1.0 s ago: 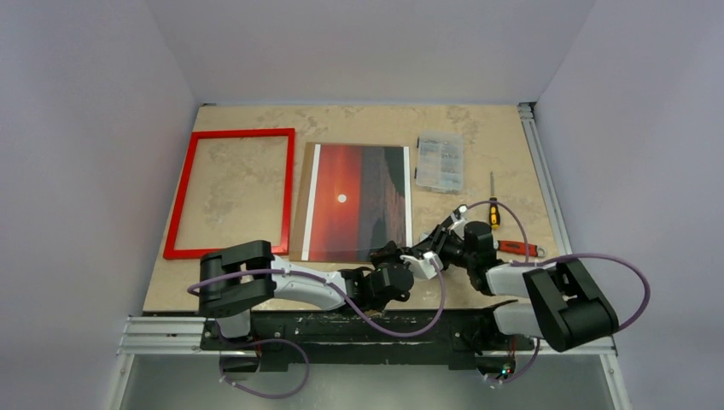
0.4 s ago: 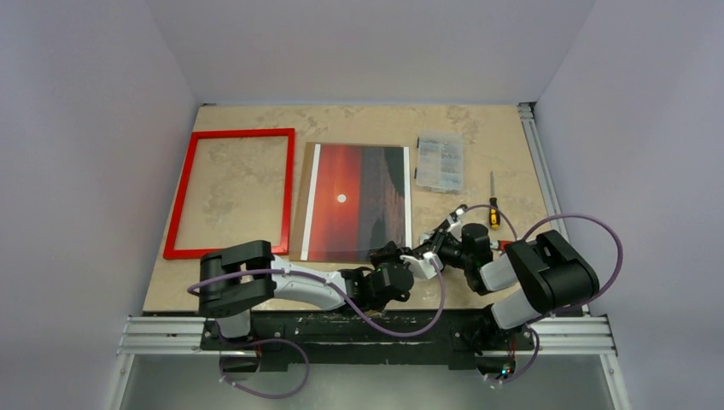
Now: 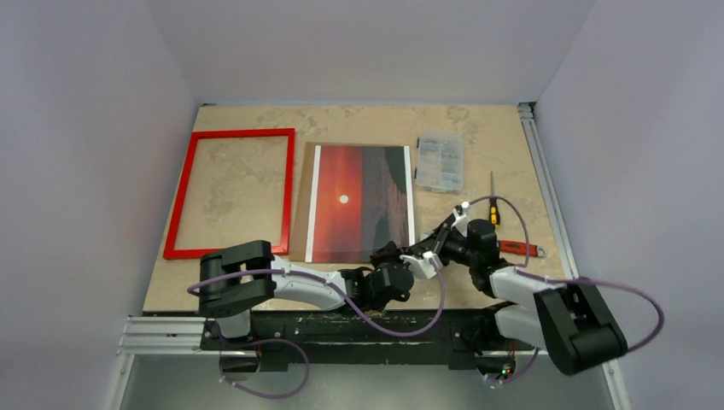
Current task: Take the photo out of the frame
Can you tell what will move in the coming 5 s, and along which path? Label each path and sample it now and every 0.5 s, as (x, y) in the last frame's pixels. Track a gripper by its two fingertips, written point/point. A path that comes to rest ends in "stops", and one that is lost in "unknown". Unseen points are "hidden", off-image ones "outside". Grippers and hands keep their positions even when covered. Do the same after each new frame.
sunset photo print: (362, 203) (366, 207) (365, 207) (365, 207) (366, 207) (374, 216) (392, 227) (454, 242) (517, 250) (477, 201) (428, 188)
robot's left gripper: (393, 241)/(394, 242) (393, 242)/(394, 242) (393, 242)/(393, 243) (393, 242)/(393, 243) (393, 243)/(393, 244) (392, 243)/(393, 244) (391, 245)/(392, 246) (391, 246)/(392, 247) (385, 243)/(397, 261) (364, 209)/(387, 229) (290, 146)/(321, 160)
robot's right gripper: (408, 248)/(409, 248) (416, 252)/(417, 252) (408, 252)/(412, 256) (405, 243)/(407, 245) (405, 233)/(406, 233) (420, 234)/(421, 234) (439, 237)/(440, 238) (495, 247)/(496, 248) (538, 226)/(539, 227) (499, 167)/(500, 167) (408, 104)/(409, 104)

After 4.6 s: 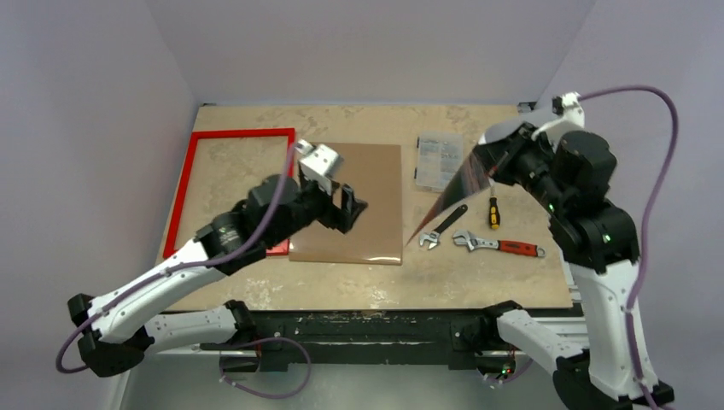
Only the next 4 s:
sunset photo print: (465, 181) (414, 190) (368, 198) (360, 196) (351, 195) stops
robot's left gripper: (342, 186)/(367, 203) (279, 149)/(312, 162) (292, 162)/(321, 175) (299, 163)/(327, 175) (303, 164)/(330, 176) (305, 165)/(331, 177) (307, 166)/(333, 178) (305, 170)/(331, 182) (277, 185)/(301, 197)
robot's right gripper: (475, 146)/(477, 146) (414, 117)/(415, 117) (420, 206)/(421, 207) (403, 213)/(404, 214) (391, 221)/(392, 221) (389, 223)/(390, 224) (383, 221)/(403, 230) (407, 212)/(440, 218) (437, 207)/(473, 210)

